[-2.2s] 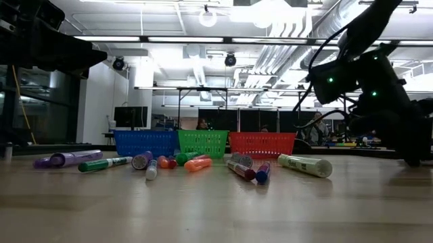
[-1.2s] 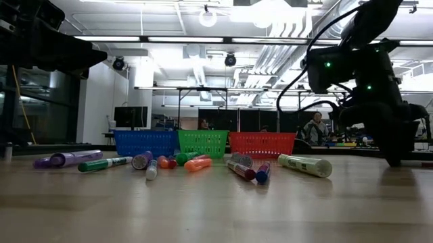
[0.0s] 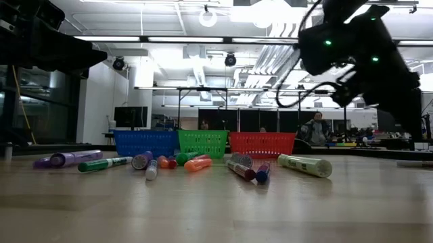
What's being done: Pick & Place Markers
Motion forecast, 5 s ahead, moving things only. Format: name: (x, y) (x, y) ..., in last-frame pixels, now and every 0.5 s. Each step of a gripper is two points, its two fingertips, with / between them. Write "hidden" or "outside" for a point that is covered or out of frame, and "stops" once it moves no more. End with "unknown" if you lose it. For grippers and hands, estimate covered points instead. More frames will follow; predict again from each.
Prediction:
red and white marker: (424, 164) (424, 164) (424, 164) (424, 164) (424, 165) (424, 166) (425, 167) (425, 167) (423, 166) (402, 154) (378, 137)
robot's right gripper: (429, 137)/(427, 133) outside outside outside outside outside outside outside outside (391, 156)/(391, 156) (355, 133)/(356, 133)

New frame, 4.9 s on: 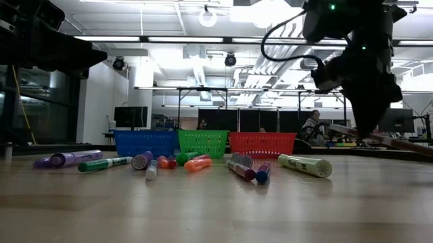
red and white marker: (380, 139) (368, 131) (349, 119) (300, 91) (258, 58) (245, 31) (241, 23) (239, 21) (236, 20) (234, 24) (231, 31)
robot's left gripper: (106, 58)/(92, 48) (106, 58)/(92, 48) (110, 52)/(98, 41) (114, 37)/(107, 19) (118, 39)/(113, 20) (153, 11)/outside (213, 17)/(213, 1) (238, 10)/outside (238, 10)/outside (238, 6)/(239, 1) (238, 5)/(239, 3)
robot's right gripper: (362, 137)/(363, 138) (344, 123)/(345, 124) (328, 117)/(329, 118) (282, 91)/(282, 92) (245, 44)/(246, 45) (240, 28)/(240, 29) (236, 17)/(236, 18) (235, 13)/(235, 15) (232, 11)/(232, 13) stops

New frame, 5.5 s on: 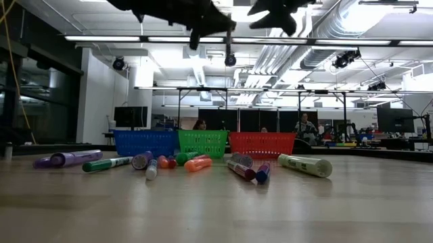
red and white marker: (229, 39) (181, 87) (161, 106) (149, 117) (145, 127) (145, 139) hidden hidden hidden hidden hidden
robot's left gripper: (234, 28)/(235, 26) (195, 83)/(195, 82) (160, 106)/(160, 106) (160, 121)/(159, 121) (163, 128)/(162, 129) (162, 130)/(159, 131) (168, 106)/(167, 106) (170, 79)/(170, 77) (156, 64)/(156, 60) (149, 63)/(148, 59) (150, 63)/(149, 59)
robot's right gripper: (246, 18)/(249, 29) (265, 34)/(269, 42) (265, 35)/(269, 43) (265, 35)/(269, 43) (265, 36)/(270, 44) (267, 37)/(271, 45) (272, 44)/(278, 52) (296, 62)/(306, 69) (306, 89)/(321, 100) (289, 109)/(309, 119) (290, 150)/(315, 153)

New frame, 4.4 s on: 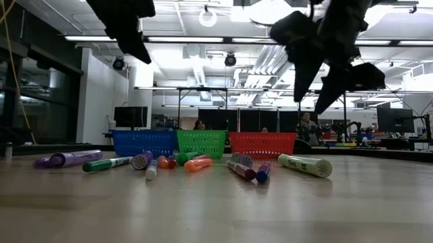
yellow highlighter: (305, 165) (305, 165) (315, 165) (323, 162) (313, 149) (284, 123) (244, 90) (213, 89) (206, 121) (209, 123) hidden
robot's left gripper: (150, 63)/(149, 59) (150, 63)/(149, 59) (150, 63)/(149, 59) (150, 63)/(149, 59) (150, 63)/(149, 59) (150, 63)/(149, 59) (149, 63)/(148, 59) (147, 63)/(145, 59) (142, 53)/(141, 51) stops
robot's right gripper: (295, 103)/(314, 114) (290, 142)/(314, 146) (311, 173)/(337, 173) (338, 181)/(345, 181) (324, 163)/(330, 163) (292, 123)/(297, 123) (247, 95)/(252, 96) (210, 92)/(214, 94) (202, 120)/(206, 122) (204, 124)/(208, 126) (200, 123)/(212, 128)

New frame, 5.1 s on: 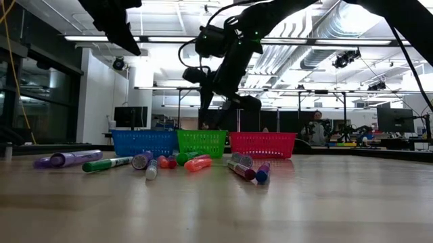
pale purple highlighter: (242, 161) (242, 161) (242, 161) (242, 161) (242, 161) (242, 161) (242, 161) (244, 161) (268, 161) (287, 161) (274, 155)
blue-capped marker: (263, 172) (263, 172) (263, 172) (263, 172) (263, 172) (263, 172) (263, 172) (263, 172) (285, 175) (346, 179) (392, 182)
robot's left gripper: (139, 55)/(139, 51) (139, 55)/(139, 52) (138, 52)/(139, 48) (137, 47)/(138, 42) (133, 51)/(133, 45) (120, 43)/(118, 37) (106, 41)/(103, 34) (100, 42)/(95, 34) stops
robot's right gripper: (200, 120)/(212, 126) (220, 89)/(232, 93) (239, 77)/(251, 81) (255, 77)/(268, 80) (259, 107)/(275, 111) (236, 119)/(253, 124) (228, 141)/(246, 145) (234, 162)/(253, 164) (268, 166)/(284, 166) (281, 166)/(295, 163) (275, 166)/(280, 165)

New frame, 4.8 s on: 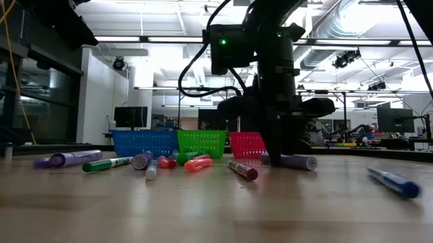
pale purple highlighter: (289, 161) (252, 146) (226, 134) (217, 126) (210, 121) (204, 126) (204, 128) (203, 127) (202, 127) hidden hidden
robot's right gripper: (282, 166)/(289, 164) (248, 157)/(253, 157) (205, 123)/(210, 124) (204, 117)/(208, 119) (210, 120)/(214, 122) (203, 129)/(207, 131) (203, 129)/(209, 132) (201, 128)/(207, 130) (199, 127)/(205, 129) (198, 126)/(206, 130) (196, 116)/(208, 122)

